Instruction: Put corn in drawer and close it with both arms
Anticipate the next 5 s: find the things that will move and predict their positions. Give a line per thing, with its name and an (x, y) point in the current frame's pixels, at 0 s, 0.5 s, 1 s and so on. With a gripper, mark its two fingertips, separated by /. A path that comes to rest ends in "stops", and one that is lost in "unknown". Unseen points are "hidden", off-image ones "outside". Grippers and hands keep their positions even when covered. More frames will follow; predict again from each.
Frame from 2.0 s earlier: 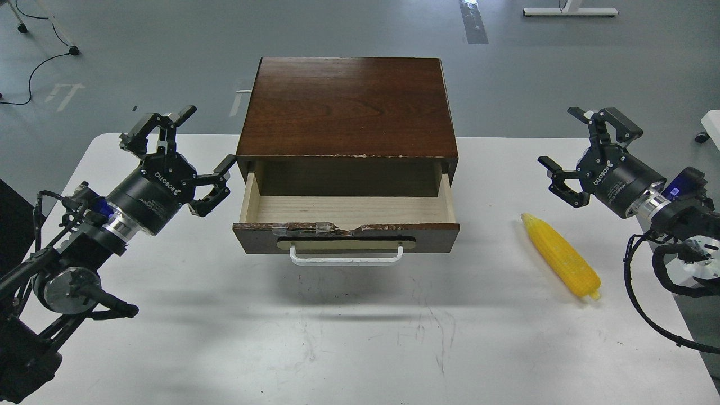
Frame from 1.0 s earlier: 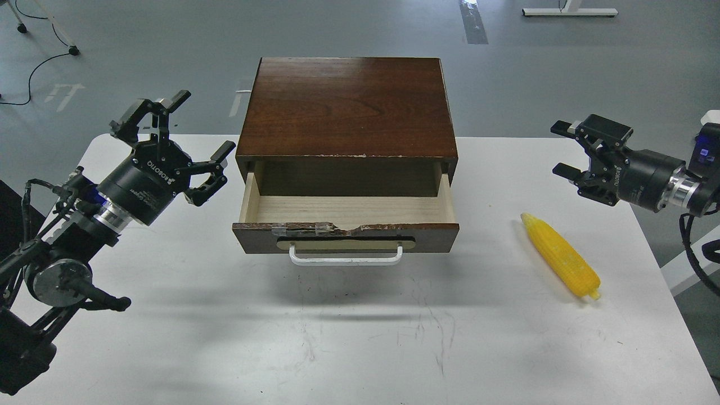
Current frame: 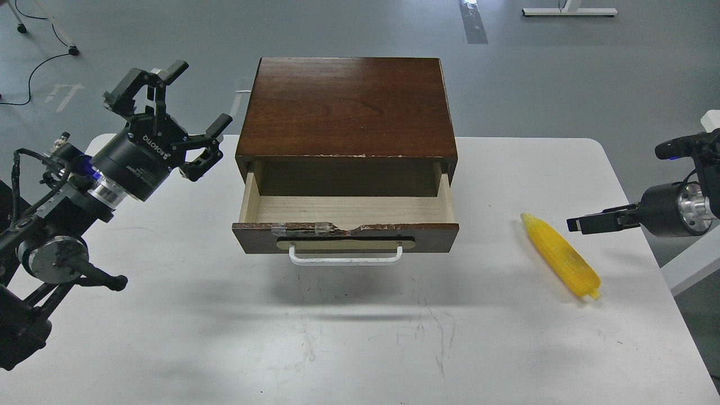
yellow corn cob: (562, 256) (562, 256) (563, 255) (557, 238) (498, 100) (398, 86) (347, 147) (338, 183) (343, 195) (351, 202) (356, 205)
robot's right gripper: (571, 222)/(608, 216) (556, 249)/(591, 237) (559, 261)/(585, 250) (567, 243)/(567, 243) (531, 97)/(531, 97) (403, 83)/(403, 83) (358, 163)/(358, 163) (355, 187)/(356, 185) (356, 201)/(360, 188) (359, 213)/(368, 179) (355, 178)/(372, 134)

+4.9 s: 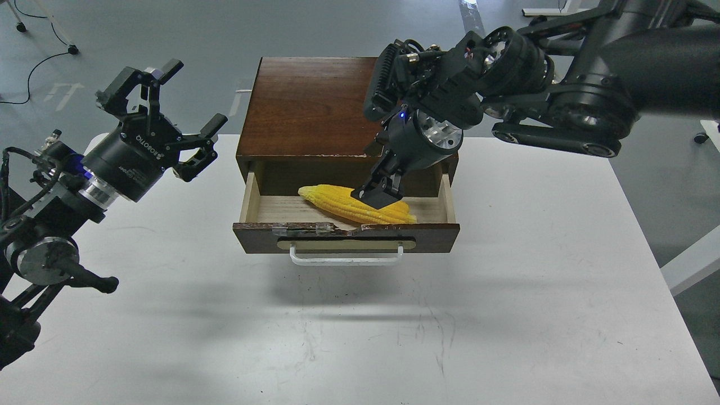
robot's left gripper: (172, 57)/(218, 107) (173, 57)/(219, 107) (162, 51)/(211, 100) (180, 28)/(216, 77) (339, 99)/(330, 97) (397, 256)/(381, 226) (390, 302)/(390, 302) (368, 312)/(368, 312) (356, 292)/(356, 292) (352, 282)/(352, 282) (346, 272)/(346, 272)
robot's right gripper: (358, 195)/(371, 154) (391, 29)/(427, 29) (571, 46)/(547, 96) (571, 108)/(544, 152) (577, 108)/(550, 152) (579, 112)/(553, 156) (579, 119)/(553, 162) (578, 125)/(553, 168) (578, 129)/(553, 171) stops

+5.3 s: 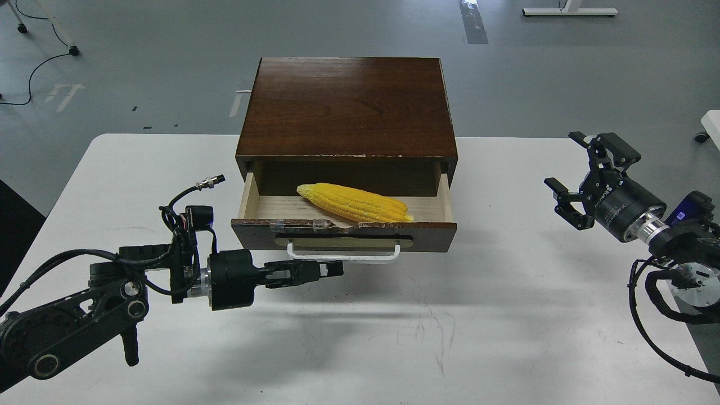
yellow corn cob: (354, 202) (354, 198) (354, 194) (354, 190) (354, 185) (354, 179) hidden hidden hidden hidden hidden
wooden drawer with white handle: (345, 211) (344, 207) (344, 203) (344, 199) (345, 195) (345, 190) (345, 184) (345, 179) (345, 174) stops
robot's left gripper: (344, 265)/(344, 265) (345, 256)/(345, 256) (338, 246)/(338, 246) (335, 244)/(335, 244) (336, 237)/(336, 237) (336, 229)/(336, 229) (332, 217)/(332, 217) (331, 209)/(331, 209) (332, 201)/(332, 201) (331, 197)/(331, 197) (337, 198)/(337, 198)
robot's right gripper: (576, 134)/(552, 176) (576, 137)/(551, 179) (575, 137)/(550, 179) (575, 141)/(550, 183) (574, 143)/(550, 185) (574, 146)/(550, 188) stops

